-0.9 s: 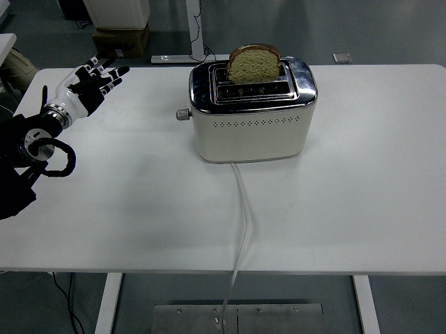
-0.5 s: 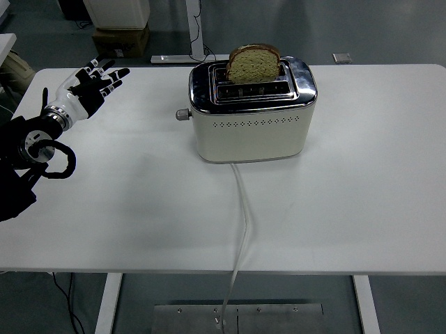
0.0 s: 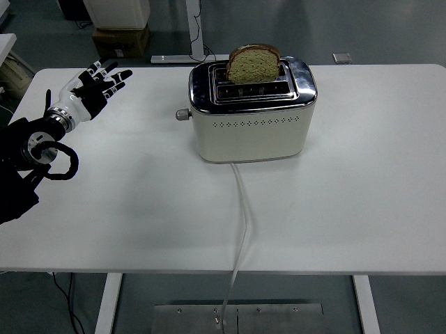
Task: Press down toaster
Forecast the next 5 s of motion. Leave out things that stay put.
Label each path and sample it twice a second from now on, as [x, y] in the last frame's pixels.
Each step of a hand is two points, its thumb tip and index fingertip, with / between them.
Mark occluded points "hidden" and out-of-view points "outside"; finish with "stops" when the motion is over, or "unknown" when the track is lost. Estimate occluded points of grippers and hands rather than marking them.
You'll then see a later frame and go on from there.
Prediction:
slice of bread: [254, 68] [254, 68] [254, 68] [254, 68] [254, 68] [254, 68] [254, 68] [254, 68] [254, 68] [253, 73] [253, 79]
silver toaster lever: [183, 114] [183, 114] [183, 114] [183, 114] [183, 114] [183, 114] [183, 114] [183, 114] [183, 114] [184, 118] [185, 123]
black and white robot hand: [132, 72]/[107, 58] [140, 73]/[117, 57] [152, 67]/[132, 49] [153, 56]/[136, 29] [149, 98]/[153, 53] [131, 146]/[155, 95] [137, 157]/[167, 109] [144, 157]/[173, 110] [148, 160]/[177, 113] [153, 163]/[181, 118] [158, 168]/[184, 123]

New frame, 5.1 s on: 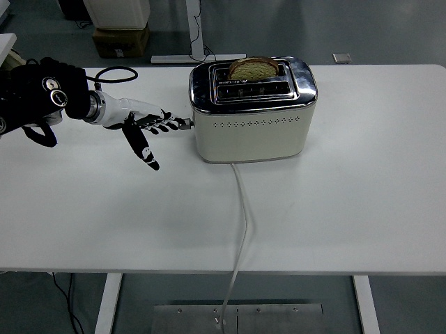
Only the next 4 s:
slice of bread: [253, 80] [253, 85] [253, 86] [252, 88] [252, 88] [253, 83] [256, 70] stops
silver toaster lever: [185, 124] [186, 128] [187, 131] [187, 133] [187, 133] [186, 128] [184, 116] stops
black and white robot hand: [158, 169]/[185, 123] [158, 172]/[185, 128] [162, 175]/[187, 130] [163, 179]/[187, 134] [161, 178]/[186, 133] [157, 161]/[179, 115] [148, 118]/[166, 68] outside outside

